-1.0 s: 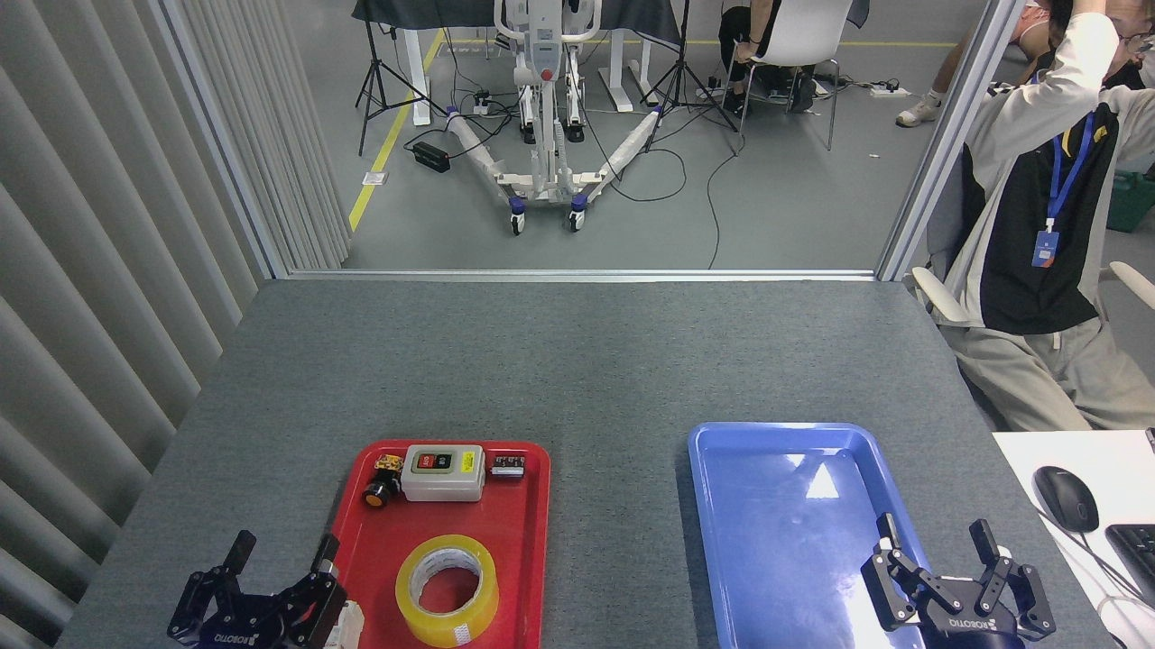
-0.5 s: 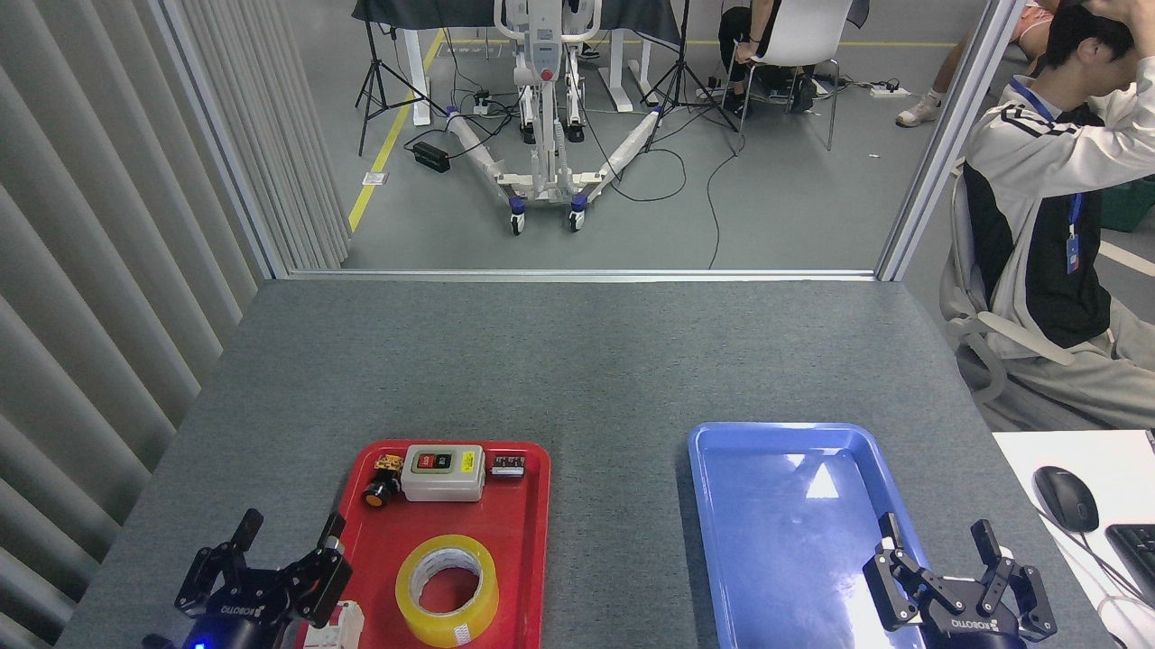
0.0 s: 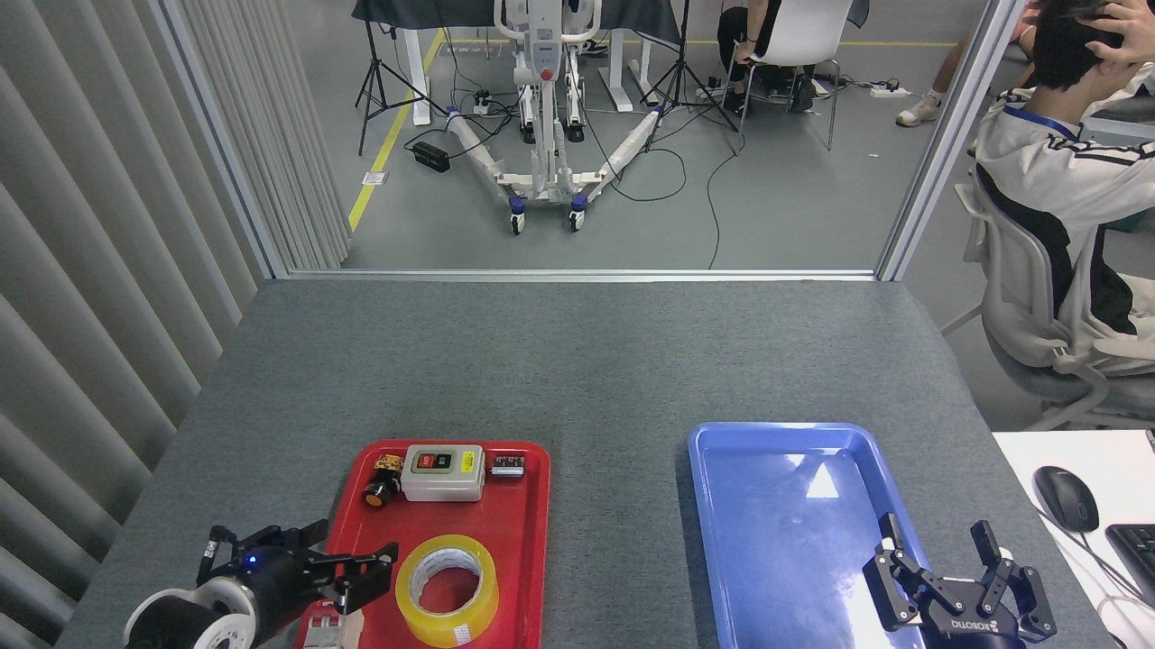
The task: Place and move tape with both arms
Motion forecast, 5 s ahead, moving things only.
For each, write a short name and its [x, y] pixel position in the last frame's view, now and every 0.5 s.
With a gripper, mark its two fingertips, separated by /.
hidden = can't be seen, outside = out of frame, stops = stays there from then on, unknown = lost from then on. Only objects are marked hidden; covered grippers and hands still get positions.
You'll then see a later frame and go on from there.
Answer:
yellow tape roll: [448, 589] [448, 589] [448, 589] [452, 591] [465, 588] [515, 551] [637, 499] [715, 539] [714, 539] [714, 544] [721, 560]
robot's left gripper: [327, 526]/[392, 546] [359, 534]/[420, 558] [385, 539]/[445, 561] [392, 554]/[433, 568] [448, 562]/[448, 562] [494, 499]/[494, 499] [642, 487]/[642, 487] [689, 507]/[689, 507] [687, 507]/[687, 507] [688, 513]/[688, 513] [696, 524]/[696, 524]
robot's right gripper: [973, 521]/[887, 515] [974, 518]/[887, 513] [979, 517]/[892, 512] [974, 518]/[888, 514] [979, 527]/[892, 518] [943, 525]/[861, 527] [873, 532]/[807, 568] [847, 544]/[785, 586] [805, 562]/[745, 614] [747, 568]/[691, 628] [676, 582]/[662, 599]

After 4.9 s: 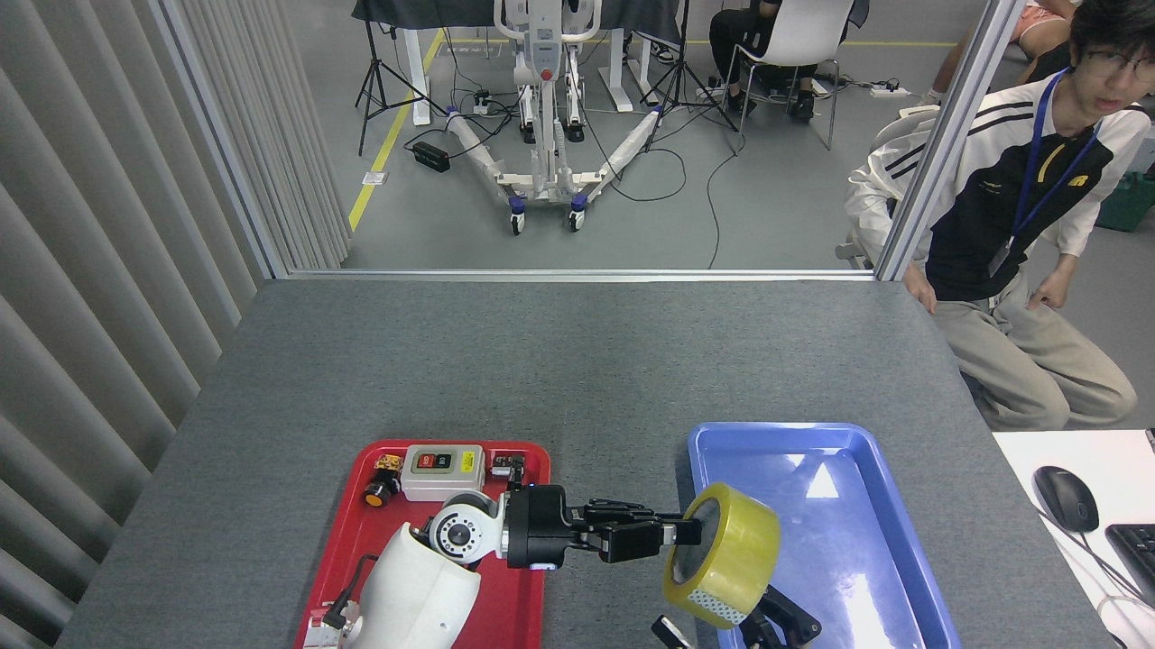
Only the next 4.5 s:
yellow tape roll: [722, 555] [720, 575] [775, 566] [805, 532] [821, 535] [827, 555] [810, 567] [796, 575] stops
robot's left gripper: [696, 522]/[696, 522] [652, 488]/[670, 503] [513, 419]/[537, 425] [398, 456]/[473, 464] [385, 485]/[453, 479] [377, 479]/[448, 475] [368, 470]/[440, 467] [368, 470]/[440, 467] [366, 480]/[437, 479] [357, 464]/[429, 477]
robot's right gripper: [684, 577]/[663, 603] [672, 588]/[669, 592] [720, 579]/[720, 579] [766, 543]/[766, 543] [772, 552]/[772, 552] [808, 566]/[776, 575] [839, 547]/[775, 553] [902, 482]/[823, 477] [938, 485]/[854, 475] [937, 501]/[852, 490]

